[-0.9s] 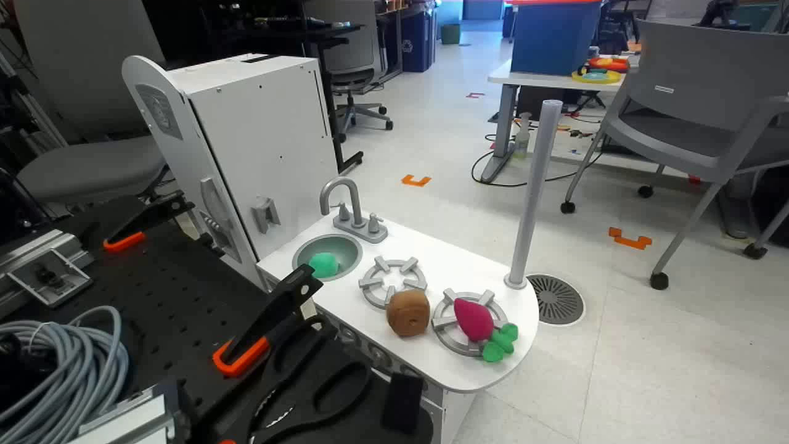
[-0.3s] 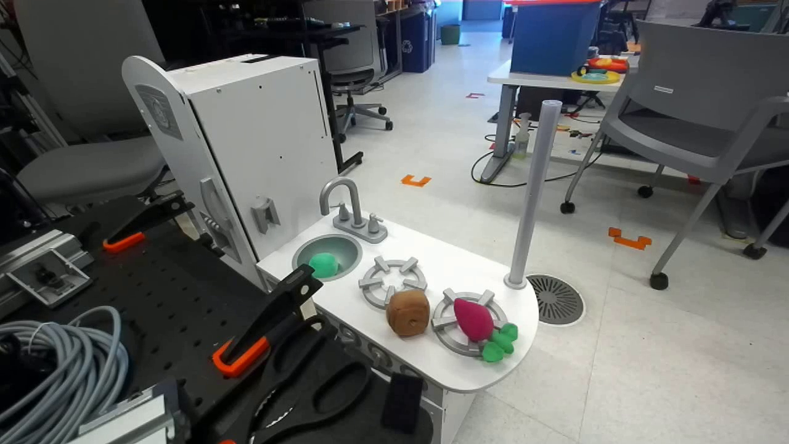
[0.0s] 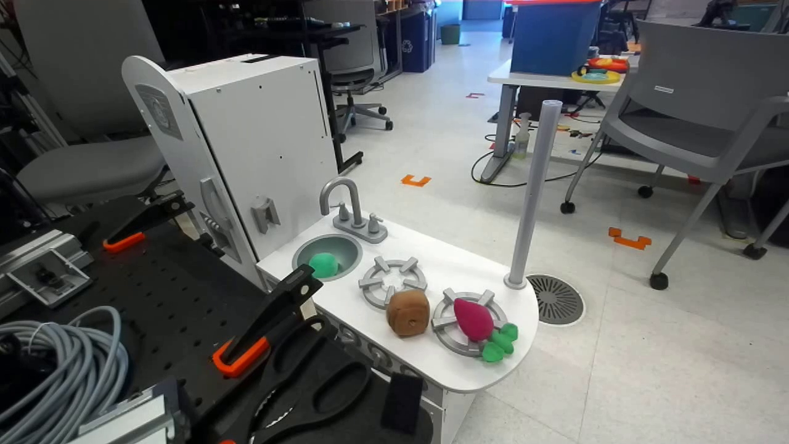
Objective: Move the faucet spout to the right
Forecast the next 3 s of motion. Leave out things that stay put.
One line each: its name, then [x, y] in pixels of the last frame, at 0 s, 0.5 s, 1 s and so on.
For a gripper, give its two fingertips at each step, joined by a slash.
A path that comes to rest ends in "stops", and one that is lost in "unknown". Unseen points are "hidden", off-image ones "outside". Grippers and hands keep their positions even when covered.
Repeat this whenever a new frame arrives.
gripper: outside [337, 111]/[295, 106] [338, 173]/[304, 170] [348, 191]/[317, 189] [350, 199]/[318, 197] [357, 203]/[326, 202] [380, 215]/[348, 210]

